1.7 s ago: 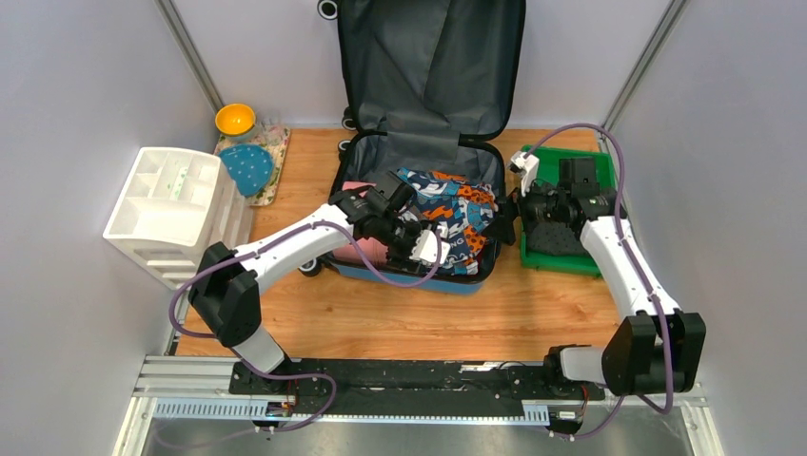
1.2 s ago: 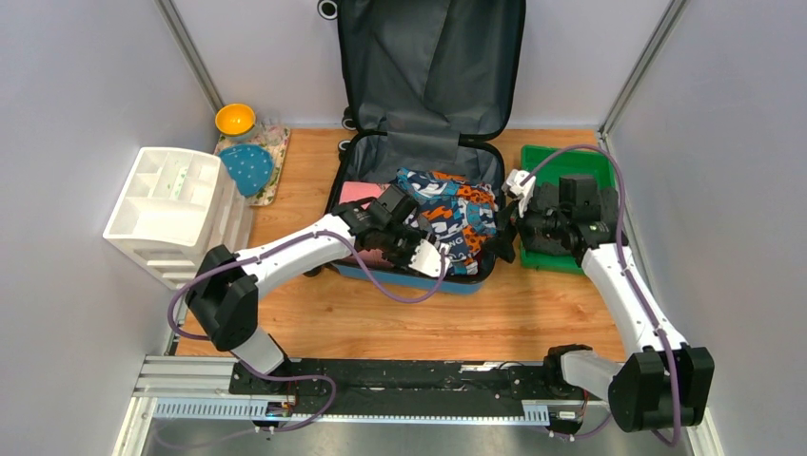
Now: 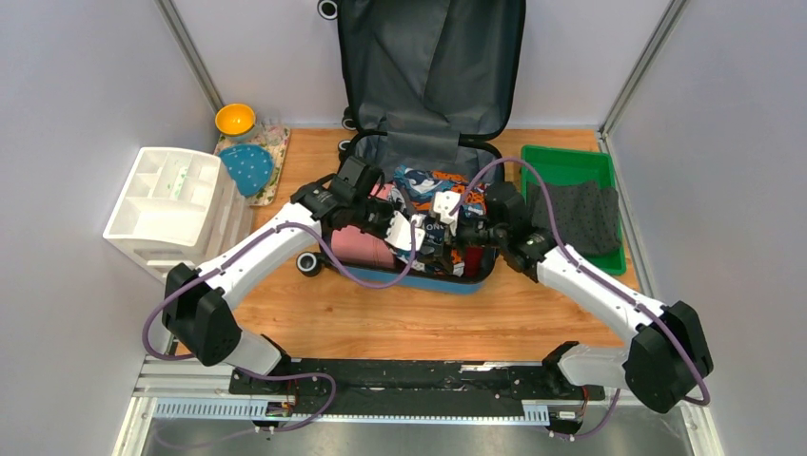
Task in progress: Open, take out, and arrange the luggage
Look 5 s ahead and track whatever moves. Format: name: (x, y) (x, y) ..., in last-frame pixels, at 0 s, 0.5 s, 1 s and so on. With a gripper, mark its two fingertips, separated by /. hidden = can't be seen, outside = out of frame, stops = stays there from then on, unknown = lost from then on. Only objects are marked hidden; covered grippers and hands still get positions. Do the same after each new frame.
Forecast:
blue and orange patterned shorts: (440, 214) (438, 210) (436, 204) (434, 197) (445, 188) (517, 159) (589, 134) (579, 140) (561, 183) (564, 192) (566, 201)
robot's left gripper: (399, 222)/(399, 222) (395, 204)/(395, 204) (394, 200)/(394, 200) (390, 183)/(391, 209) (388, 194)/(392, 220) (392, 185)/(399, 211) (398, 188)/(405, 211) (398, 187)/(406, 210) (399, 192)/(406, 214) stops
robot's right gripper: (417, 259)/(424, 221) (407, 267)/(419, 231) (406, 256)/(419, 233) (442, 212)/(442, 211) (466, 186)/(466, 186) (552, 124)/(553, 124) (626, 100)/(626, 99) (600, 109)/(600, 109) (562, 219)/(562, 219) (566, 256)/(574, 225) (516, 214)/(524, 191)

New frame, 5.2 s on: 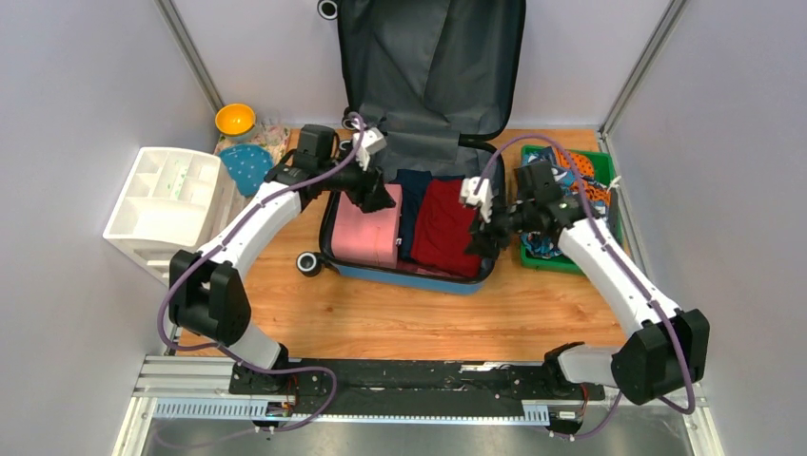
robot's left gripper: (385, 188)/(396, 203) (369, 188)/(382, 200) (367, 190)/(379, 202) (370, 189)/(381, 201) (371, 190)/(382, 201) (370, 194)/(380, 205) stops
robot's right gripper: (465, 250)/(469, 231) (428, 267)/(436, 239) (436, 255)/(439, 245) (451, 223)/(452, 220) (441, 249)/(442, 244) (434, 264)/(439, 245) (444, 234)/(445, 232) (445, 230)/(445, 228) (434, 268)/(441, 241) (438, 246)/(439, 244) (446, 234)/(447, 231)

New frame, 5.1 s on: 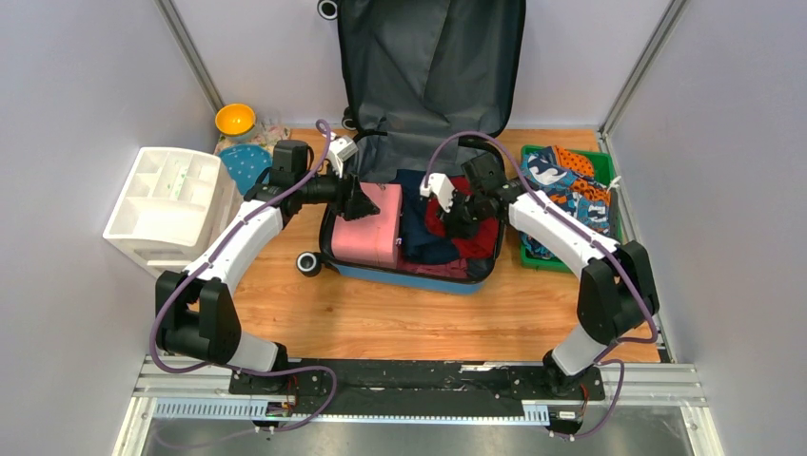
red folded garment: (462, 218) (462, 219) (462, 218) (463, 217) (462, 213) (476, 195) (540, 150) (605, 124) (588, 158) (566, 212) (566, 213)
robot's right gripper: (449, 235)/(450, 232) (447, 240)/(451, 236) (446, 238)/(453, 231) (448, 232)/(455, 227) (456, 222)/(456, 222) (465, 196)/(465, 195) (560, 122)/(561, 121) (630, 89)/(631, 88) (578, 167)/(579, 167) (551, 258)/(553, 228) (481, 220)/(485, 182)

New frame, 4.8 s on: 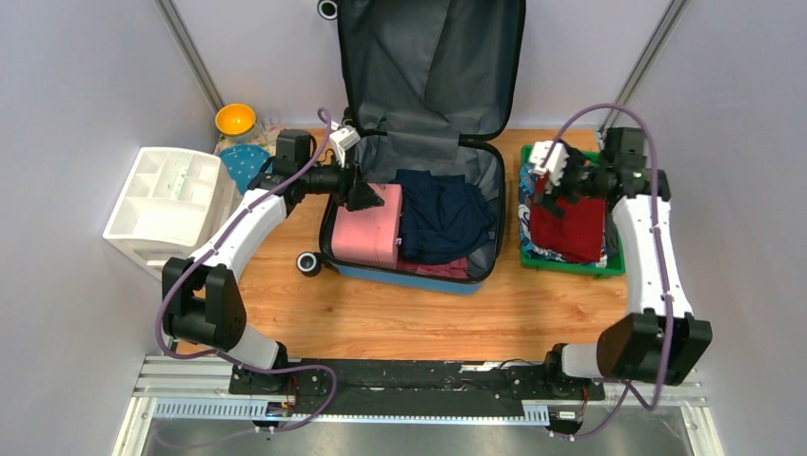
navy garment: (443, 218) (443, 218) (441, 212) (439, 206) (439, 205) (439, 205) (439, 206) (438, 203) (438, 200) (438, 202) (444, 191)
robot's right gripper: (532, 203)/(543, 167) (450, 256)/(447, 221) (444, 247)/(444, 238) (450, 216)/(450, 214) (450, 229)/(452, 214) (450, 228)/(452, 212) (455, 238)/(456, 218) (452, 213)/(452, 211) (451, 208)/(452, 204) (451, 211)/(452, 204) (450, 198)/(450, 197)

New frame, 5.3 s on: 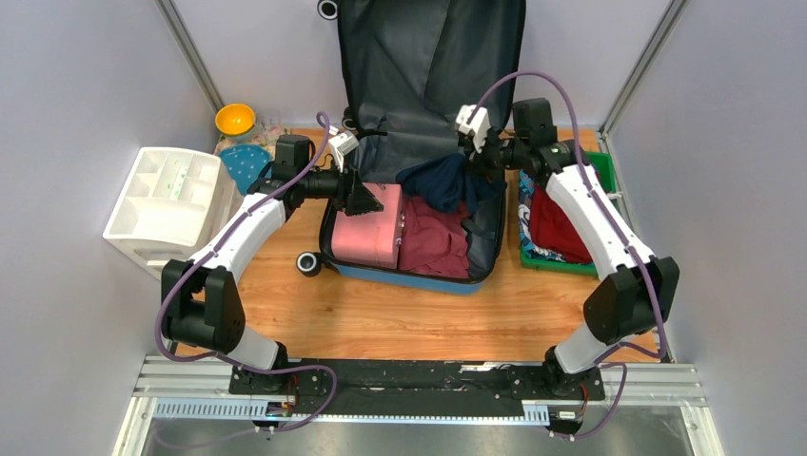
navy garment: (449, 183) (495, 163) (545, 145) (594, 128) (583, 155) (575, 177) (568, 195) stops
robot's right gripper: (460, 168)/(461, 167) (548, 118)/(549, 117) (665, 62)/(666, 61) (612, 101)/(613, 100) (583, 179)/(584, 178) (564, 242)/(573, 216) (554, 234)/(565, 220) (540, 186)/(558, 167) (439, 244)/(442, 222) (430, 262)/(431, 235) (431, 239)/(431, 238)

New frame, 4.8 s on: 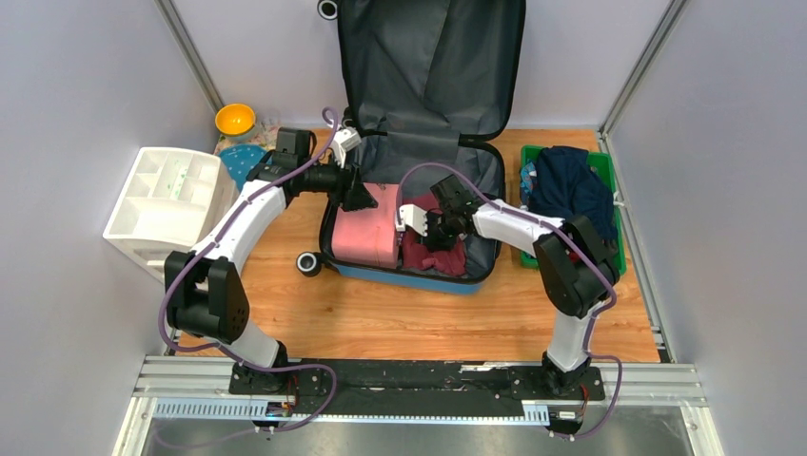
blue and orange patterned shorts: (565, 210) (565, 210) (565, 210) (565, 210) (565, 210) (565, 210) (565, 210) (565, 210) (569, 203) (581, 171) (584, 165)
red folded garment: (566, 213) (566, 213) (566, 213) (566, 213) (566, 213) (566, 213) (566, 213) (566, 214) (571, 205) (585, 172) (588, 165)
navy garment: (569, 196) (569, 196) (569, 196) (569, 196) (569, 196) (569, 196) (570, 199) (570, 199) (574, 189) (586, 157) (589, 151)
dusty maroon garment: (434, 236) (441, 230) (450, 218) (466, 191) (522, 147) (569, 178) (574, 191) (574, 190) (579, 174) (592, 142) (595, 136)
green plastic tray: (571, 209) (571, 209) (571, 209) (571, 209) (571, 209) (571, 209) (571, 209) (571, 209) (574, 203) (586, 172) (589, 166)
robot's left gripper: (368, 193)/(378, 203) (368, 192)/(377, 202) (367, 191)/(377, 201) (366, 192)/(376, 202) (367, 193)/(376, 202) (369, 192)/(378, 201) (369, 192)/(378, 201) (367, 187)/(377, 196) (366, 186)/(376, 195) (365, 184)/(375, 194) (353, 183)/(366, 193)
robot's right gripper: (433, 247)/(433, 241) (441, 216)/(441, 215) (452, 219)/(452, 218) (460, 173)/(461, 171) (531, 131)/(532, 130) (601, 144)/(602, 143) (572, 224)/(584, 194) (542, 245)/(564, 220) (553, 240)/(576, 220) (569, 196)/(593, 176) (573, 164)/(605, 145)

